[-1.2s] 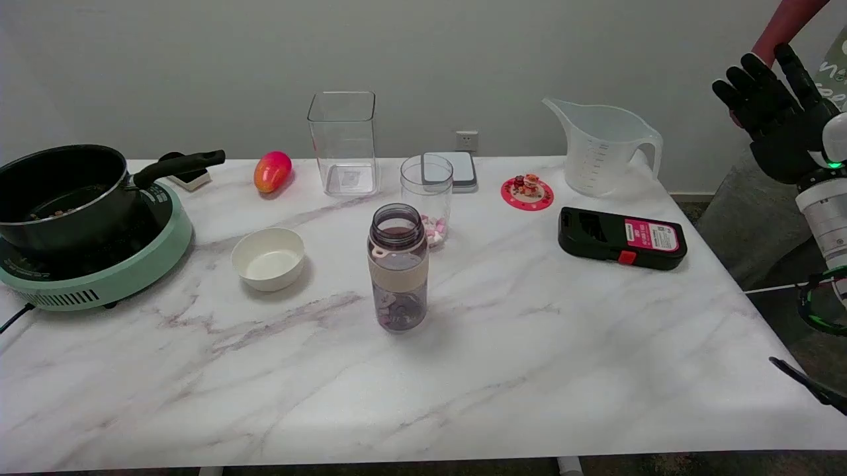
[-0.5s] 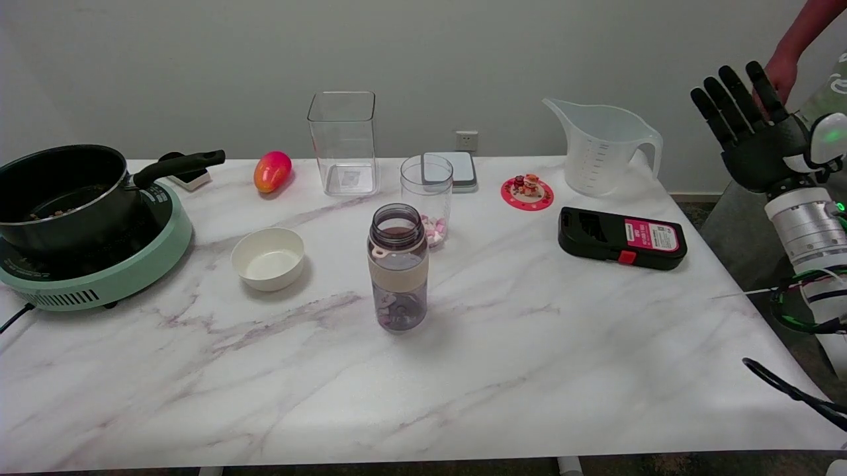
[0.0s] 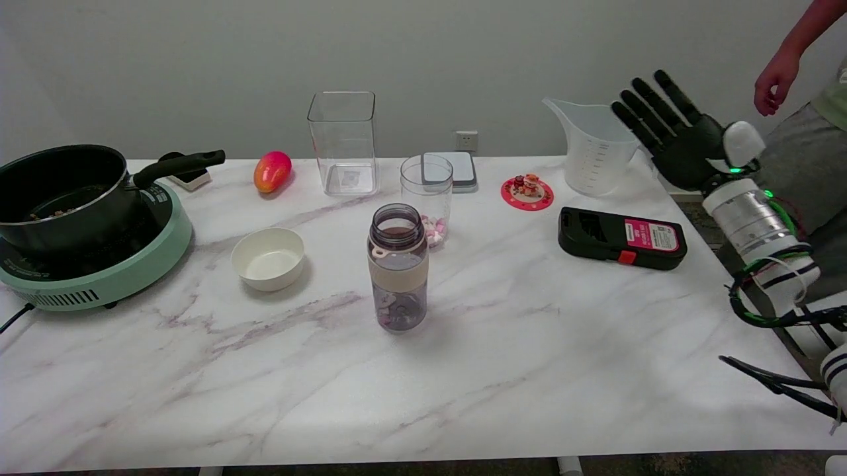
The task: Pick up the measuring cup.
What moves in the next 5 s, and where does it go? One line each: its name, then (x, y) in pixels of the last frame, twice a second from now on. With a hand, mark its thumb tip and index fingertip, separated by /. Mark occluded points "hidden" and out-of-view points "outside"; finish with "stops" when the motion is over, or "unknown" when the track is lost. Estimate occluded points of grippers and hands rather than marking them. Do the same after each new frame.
five-fingered robot hand: (740, 128)/(659, 73) (661, 165)/(594, 100) (583, 201)/(530, 128) (522, 223)/(483, 145) (488, 223)/(463, 147) (462, 224)/(448, 148) (450, 225)/(439, 146) (438, 226)/(430, 145) (426, 223)/(421, 148) (414, 216)/(413, 159) (406, 208)/(408, 166)

